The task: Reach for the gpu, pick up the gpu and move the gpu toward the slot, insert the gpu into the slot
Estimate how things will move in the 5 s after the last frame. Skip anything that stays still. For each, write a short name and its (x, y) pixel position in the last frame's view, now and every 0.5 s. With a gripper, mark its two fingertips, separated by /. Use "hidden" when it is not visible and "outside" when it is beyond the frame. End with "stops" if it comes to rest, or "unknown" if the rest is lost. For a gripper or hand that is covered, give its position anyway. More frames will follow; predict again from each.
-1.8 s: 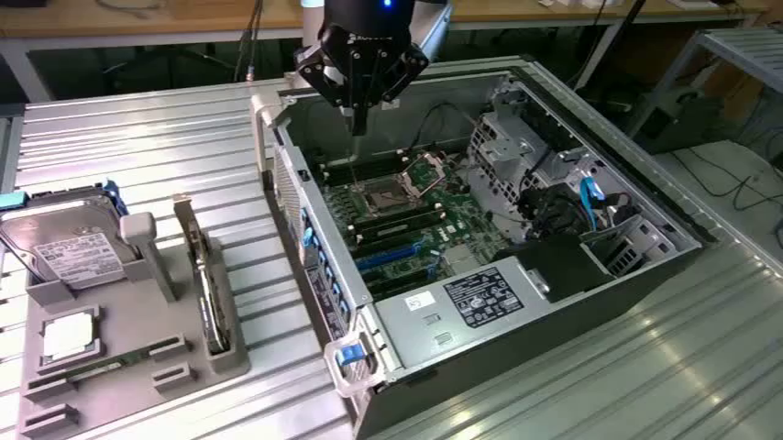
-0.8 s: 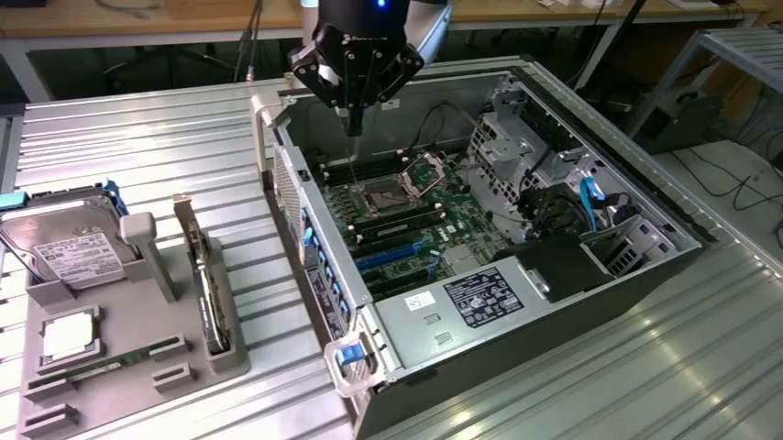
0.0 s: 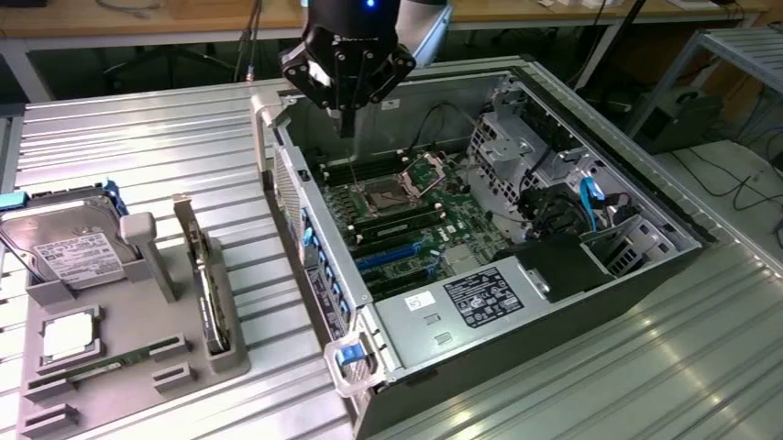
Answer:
gripper: (345, 132)/(344, 132) (337, 134)/(337, 134) (331, 135)/(331, 135) (326, 135)/(325, 135) (322, 136)/(322, 136) (318, 137)/(317, 137) (314, 137)/(313, 138) (310, 138)/(309, 138) (306, 139)/(305, 139) (302, 139)/(302, 140) (298, 140)/(298, 140)

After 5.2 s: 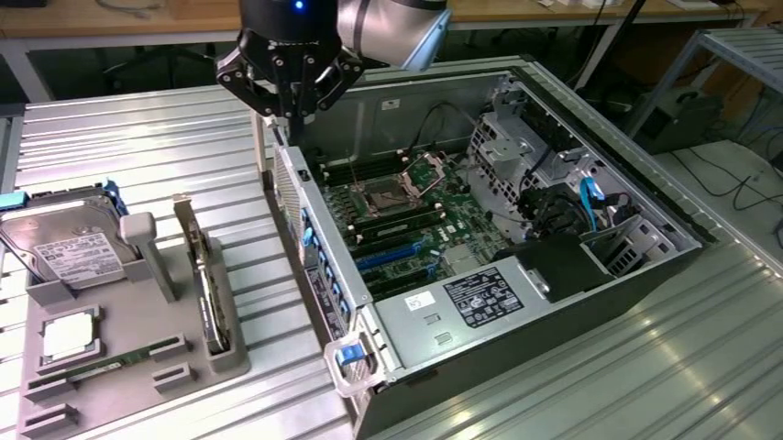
gripper: (297, 140)/(296, 141) (293, 141)/(292, 141) (289, 142)/(288, 142) (284, 143)/(283, 143) (279, 143)/(279, 143) (275, 144)/(275, 144) (272, 145)/(271, 145) (268, 145)/(267, 146) (263, 146)/(262, 146) (258, 147)/(257, 147) (253, 148)/(252, 148)

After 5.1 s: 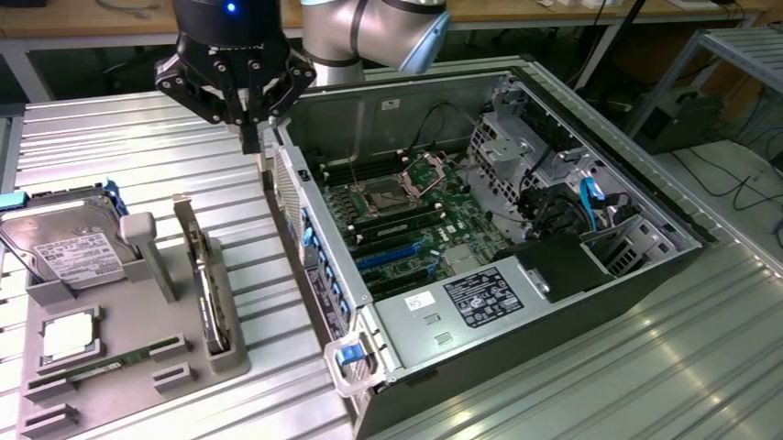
gripper: (252, 148)/(252, 148) (247, 149)/(246, 149) (242, 150)/(241, 150) (235, 151)/(234, 152) (224, 153)/(223, 153) (217, 155)/(216, 155) (208, 156)/(208, 156) (201, 157)/(200, 157) (193, 159)/(193, 159) (186, 160)/(185, 160) (178, 161)/(177, 162)

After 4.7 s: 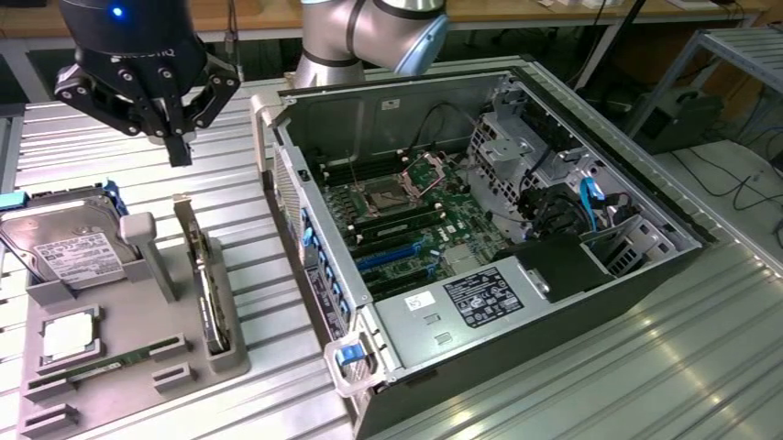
gripper: (182, 161)/(181, 161) (175, 162)/(174, 162) (167, 163)/(167, 163) (159, 165)/(158, 165) (157, 165)/(156, 165) (157, 165)/(156, 165) (157, 165)/(156, 165) (165, 164)/(149, 167) (181, 160)/(130, 167) (185, 161)/(125, 171) (189, 177)/(128, 188)

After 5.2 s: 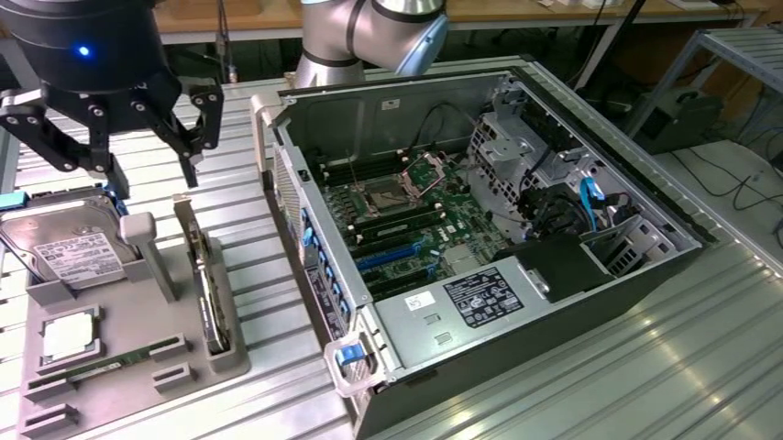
gripper: (190, 183)/(130, 194) (192, 191)/(132, 203) (194, 196)/(135, 208) (195, 201)/(137, 213) (196, 204)/(139, 216) (198, 210)/(141, 223) (199, 213)/(143, 228) (201, 221)/(146, 236) (204, 225)/(149, 239) (207, 234)/(153, 249) (210, 241)/(156, 255)

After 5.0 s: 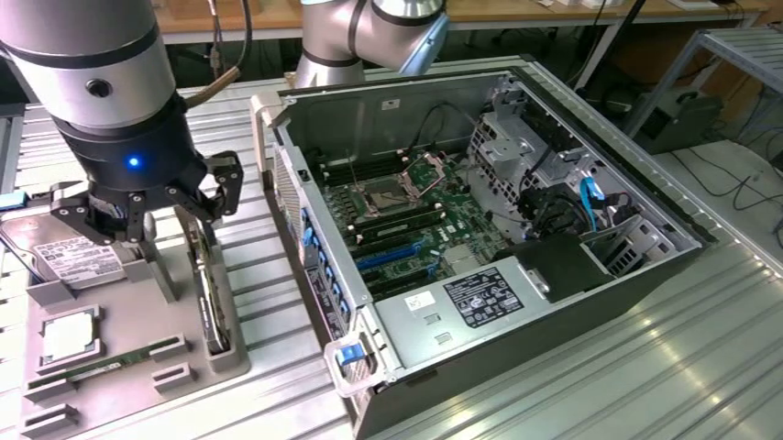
gripper: (210, 241)/(156, 255) (212, 245)/(160, 259) (214, 248)/(162, 263) (216, 253)/(164, 268) (218, 257)/(167, 272) (219, 263)/(169, 278) (221, 268)/(171, 283) (223, 272)/(174, 286) (225, 276)/(176, 290) (226, 279)/(178, 294) (228, 283)/(180, 298)

